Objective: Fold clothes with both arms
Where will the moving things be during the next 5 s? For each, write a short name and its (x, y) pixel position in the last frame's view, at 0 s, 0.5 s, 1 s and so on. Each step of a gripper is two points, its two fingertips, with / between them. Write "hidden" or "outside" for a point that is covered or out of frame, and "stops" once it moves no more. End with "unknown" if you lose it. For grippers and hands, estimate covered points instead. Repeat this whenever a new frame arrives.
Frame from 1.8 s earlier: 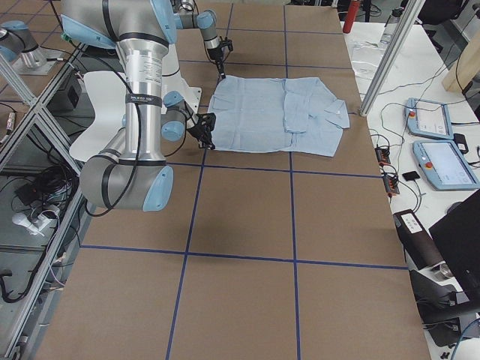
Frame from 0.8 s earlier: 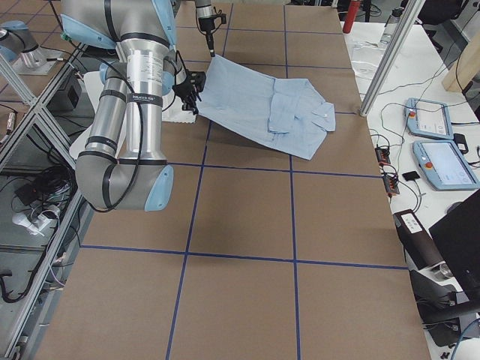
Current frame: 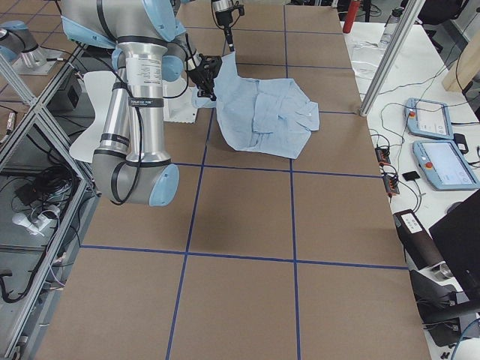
light blue shirt: (264, 112) (272, 113) (274, 115) stops
robot's left gripper: (233, 52)/(233, 52) (263, 51)/(263, 51) (277, 60)/(277, 60) (288, 73)/(288, 73) (291, 80)/(291, 80) (295, 78)/(295, 78) (296, 78)/(296, 78) (297, 77)/(297, 77) (298, 76)/(298, 76) (298, 74)/(298, 75) (294, 71)/(293, 75)
robot's right gripper: (215, 100)/(215, 100) (247, 95)/(247, 95) (271, 100)/(271, 101) (288, 126)/(288, 126) (294, 140)/(294, 140) (298, 139)/(298, 140) (298, 144)/(298, 144) (299, 144)/(299, 144) (300, 142)/(299, 144) (300, 141)/(300, 144) (299, 134)/(298, 146)

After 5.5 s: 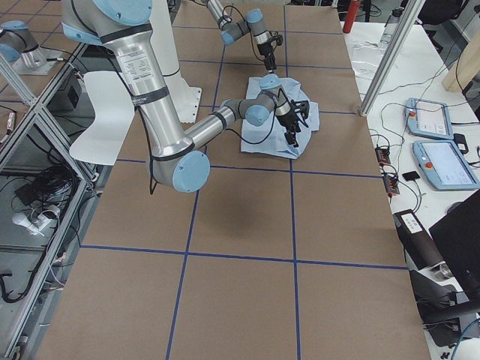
light blue shirt: (277, 117) (277, 117) (277, 117) (277, 117) (277, 117) (277, 117) (277, 117) (277, 114) (281, 109) (289, 103) (297, 98)
robot's left gripper: (275, 70)/(273, 76) (263, 75)/(261, 81) (258, 79)/(257, 84) (256, 82)/(255, 85) (253, 80)/(252, 83) (252, 80)/(251, 83) (250, 82)/(250, 83) (255, 79)/(255, 79) (277, 65)/(277, 66) (310, 61)/(310, 61) (333, 65)/(333, 65)
robot's right gripper: (299, 133)/(297, 147) (298, 134)/(296, 147) (298, 133)/(296, 147) (298, 133)/(296, 147) (298, 134)/(296, 147) (297, 134)/(295, 147) (297, 134)/(295, 147) (297, 133)/(295, 147) (297, 132)/(294, 146) (295, 129)/(293, 143) (289, 119)/(286, 133)

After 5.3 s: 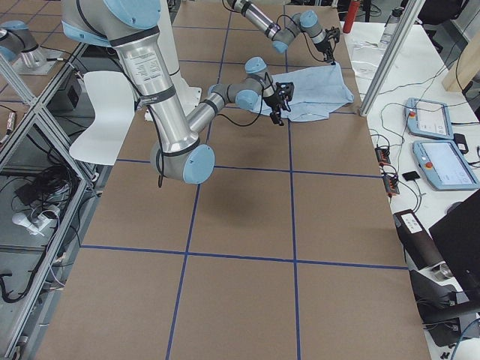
robot's left gripper: (333, 63)/(333, 65) (328, 54)/(326, 63) (327, 52)/(324, 62) (325, 52)/(322, 61) stops
robot's right gripper: (285, 111)/(282, 125) (276, 98)/(271, 111) (271, 94)/(269, 105) (271, 94)/(276, 99) (268, 100)/(275, 101) (267, 102)/(274, 103) (266, 102)/(272, 104) (266, 103)/(272, 104) (266, 103)/(272, 105) (269, 104)/(270, 104) (271, 103)/(271, 103)

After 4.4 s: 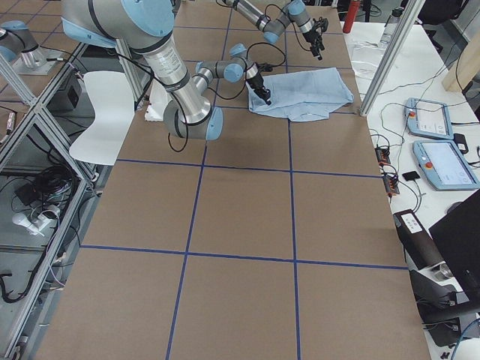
robot's left gripper: (323, 51)/(321, 60) (323, 51)/(321, 60) (323, 51)/(320, 60) (322, 52)/(320, 61) (322, 52)/(319, 61) (314, 50)/(311, 58) (298, 49)/(295, 53) stops
robot's right gripper: (268, 104)/(271, 105) (270, 103)/(270, 103) (274, 108)/(274, 108) (270, 118)/(271, 118) (270, 109)/(276, 115) (269, 100)/(269, 112) (265, 97)/(256, 109) (258, 103)/(247, 112) (257, 106)/(249, 113) stops

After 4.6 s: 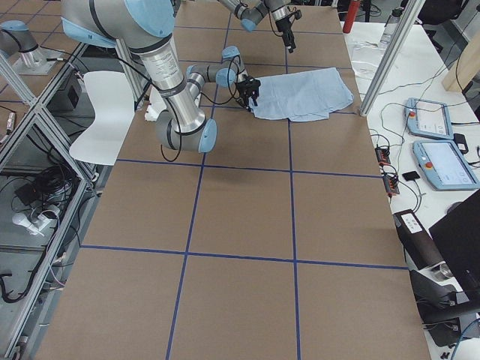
robot's left gripper: (294, 50)/(292, 54) (294, 50)/(291, 54) (294, 50)/(291, 54) (288, 57)/(285, 60) (269, 65)/(268, 68) (258, 74)/(259, 77) (253, 80)/(253, 82) (249, 82)/(249, 84) stops

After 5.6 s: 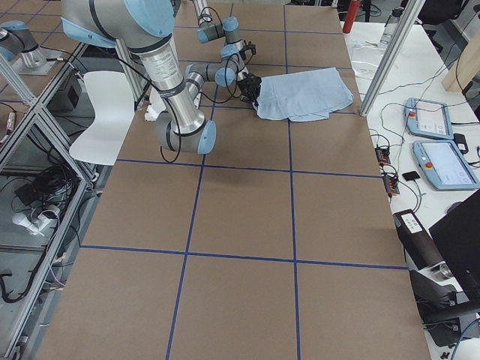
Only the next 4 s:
light blue shirt: (302, 95) (296, 97) (288, 99) (270, 101) (257, 103) (262, 104) (267, 105) (272, 106) (275, 106)
robot's left gripper: (246, 82)/(246, 84) (246, 83)/(246, 83) (243, 79)/(243, 79) (219, 71)/(219, 71) (213, 63)/(213, 63) (229, 65)/(229, 65) (257, 62)/(257, 62) (279, 68)/(279, 68) (290, 75)/(290, 76)
robot's right gripper: (257, 106)/(257, 106) (256, 106)/(256, 106) (238, 105)/(238, 105) (214, 93)/(214, 93) (215, 91)/(215, 91) (235, 86)/(235, 86) (263, 85)/(263, 85) (287, 90)/(286, 90) (295, 97)/(295, 97)

